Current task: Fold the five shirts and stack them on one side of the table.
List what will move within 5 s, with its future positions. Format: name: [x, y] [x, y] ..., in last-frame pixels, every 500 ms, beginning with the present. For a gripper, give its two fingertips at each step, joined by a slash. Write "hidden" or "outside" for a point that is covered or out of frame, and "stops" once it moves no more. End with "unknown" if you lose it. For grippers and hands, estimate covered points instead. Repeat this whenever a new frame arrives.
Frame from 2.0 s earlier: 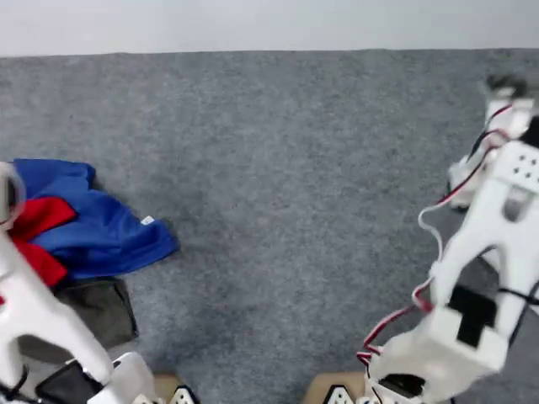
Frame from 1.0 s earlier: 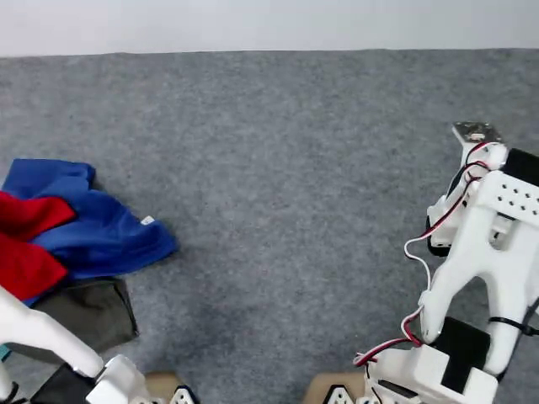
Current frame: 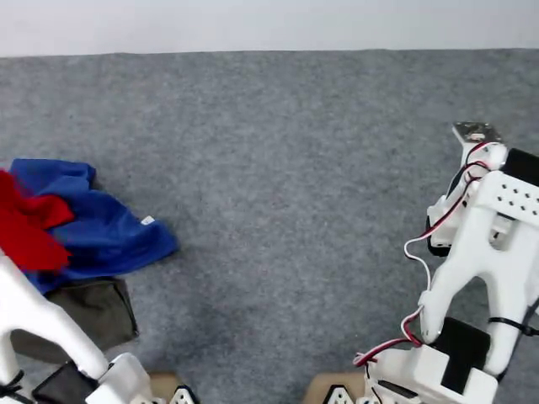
red T-shirt: [19, 226] [142, 204] [239, 189] [233, 202] [228, 215] [226, 221] [226, 221] [224, 220] [216, 219] [205, 220] [179, 224]
left gripper: outside outside [210, 115]/[219, 121] [197, 150]/[211, 160] [184, 186]/[204, 200] [231, 231]/[243, 253] [263, 256]/[267, 274] [260, 250]/[264, 258] [213, 199]/[220, 204] [108, 199]/[117, 203] [52, 237]/[61, 242]
right gripper: [440, 242]/[450, 246] [448, 235]/[458, 238] [454, 230]/[464, 232] [452, 234]/[462, 237] [449, 239]/[459, 241] [448, 241]/[458, 243] [448, 241]/[458, 243] [448, 241]/[458, 243] [437, 238]/[448, 240] [380, 228]/[394, 225] [307, 229]/[328, 221]

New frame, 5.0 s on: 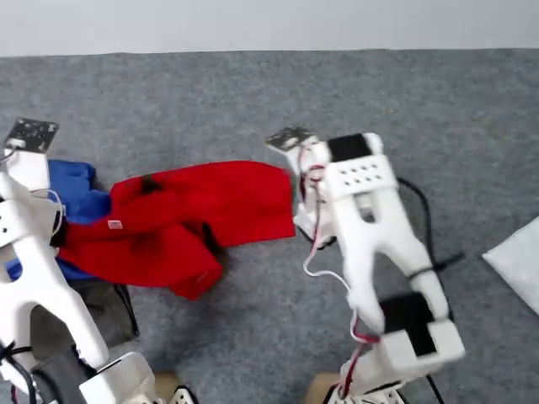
red T-shirt: [179, 224] [179, 224] [179, 224] [179, 224] [181, 205] [230, 183] [291, 160] [333, 164] [346, 193] [334, 217] [343, 210]
left gripper: [52, 237]/[61, 242] [56, 241]/[64, 245] [56, 240]/[64, 244] [56, 240]/[64, 244] [52, 177]/[61, 179] [88, 130]/[99, 134] [135, 91]/[146, 97] [138, 86]/[152, 95] [96, 90]/[110, 102] [94, 111]/[109, 125] [144, 111]/[156, 120]
right gripper: [307, 229]/[328, 221] [275, 222]/[296, 210] [261, 221]/[278, 210] [258, 214]/[268, 208] [294, 147]/[304, 144] [362, 89]/[373, 86] [435, 36]/[448, 33] [510, 15]/[524, 13] outside outside outside

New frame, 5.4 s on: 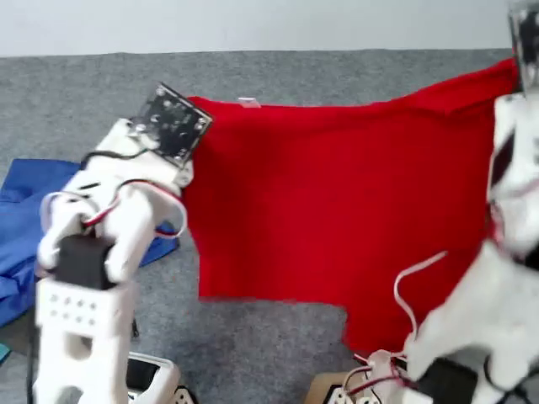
red T-shirt: [349, 204] [340, 197] [333, 193] [334, 204] [339, 229] [338, 237] [337, 242] [337, 249] stops
left gripper: [184, 111]/[194, 116] [199, 100]/[208, 105] [210, 94]/[218, 99] [207, 116]/[215, 121] [205, 167]/[213, 172] [209, 187]/[215, 193] [200, 211]/[205, 217] [207, 219]/[211, 240] [211, 227]/[213, 254] [227, 267]/[223, 294] [233, 281]/[229, 306]
right gripper: [514, 74]/[524, 74] [482, 70]/[492, 69] [454, 71]/[465, 69] [444, 96]/[454, 93] [436, 140]/[445, 135] [443, 162]/[451, 157] [443, 204]/[451, 199] [453, 248]/[462, 243] [456, 258]/[465, 253] [451, 260]/[459, 255] [450, 261]/[458, 256]

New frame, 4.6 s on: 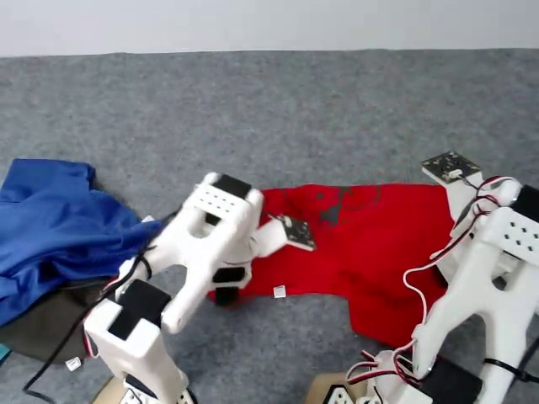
left gripper: [232, 276]/[225, 303] [233, 283]/[229, 306] [232, 285]/[230, 301] [231, 277]/[231, 287] [231, 274]/[231, 281] [232, 263]/[231, 284] [230, 277]/[225, 301] [229, 289]/[226, 302] [229, 288]/[227, 295] [217, 272]/[217, 279] [198, 251]/[200, 258]
right gripper: [450, 261]/[458, 256] [450, 261]/[458, 256] [450, 261]/[459, 256] [451, 261]/[459, 256] [450, 260]/[459, 255] [450, 259]/[458, 254] [450, 259]/[458, 254] [450, 259]/[458, 254] [450, 259]/[458, 254] [448, 264]/[456, 259] [445, 273]/[453, 268]

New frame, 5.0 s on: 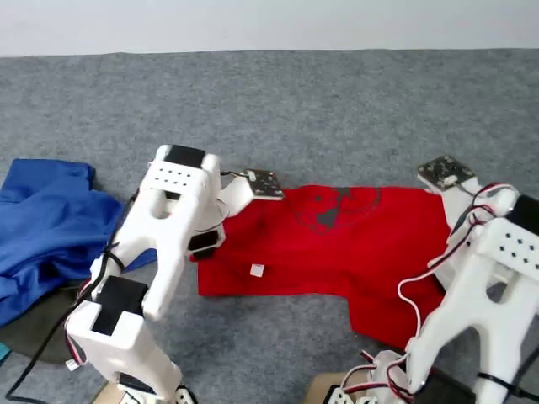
left gripper: [198, 251]/[200, 258] [205, 259]/[207, 268] [208, 239]/[211, 263] [195, 193]/[204, 214] [175, 185]/[190, 201] [177, 183]/[192, 200] [186, 186]/[200, 203] [194, 189]/[209, 206] [196, 189]/[211, 206] [215, 194]/[228, 212] [267, 218]/[278, 237]
right gripper: [445, 273]/[453, 268] [424, 305]/[435, 299] [433, 290]/[455, 278] [426, 260]/[450, 250] [403, 234]/[426, 230] [412, 250]/[433, 250] [417, 270]/[435, 270] [422, 291]/[438, 291] [425, 307]/[441, 307] [430, 302]/[445, 302] [431, 284]/[446, 284]

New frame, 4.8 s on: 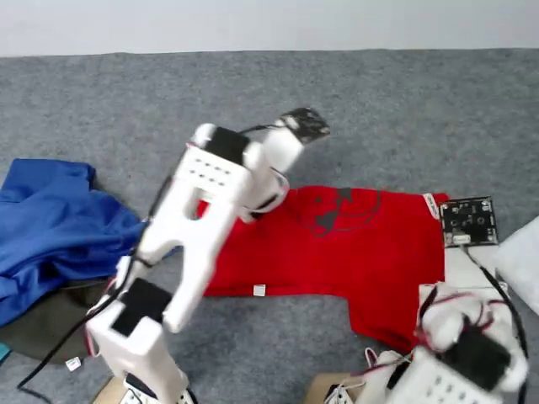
left gripper: [243, 202]/[255, 220] [304, 242]/[312, 264] [366, 283]/[369, 308] [402, 311]/[402, 338] [401, 319]/[399, 344] [400, 327]/[398, 348] [399, 334]/[398, 347] [396, 326]/[396, 334] [388, 295]/[390, 303] [381, 264]/[384, 272] [399, 280]/[401, 288]
right gripper: [431, 290]/[446, 290] [431, 275]/[446, 275] [431, 260]/[445, 259] [431, 251]/[445, 249] [431, 251]/[445, 249] [431, 251]/[445, 249] [431, 251]/[445, 249] [431, 251]/[444, 249] [430, 251]/[444, 249] [430, 251]/[443, 249] [438, 255]/[451, 253]

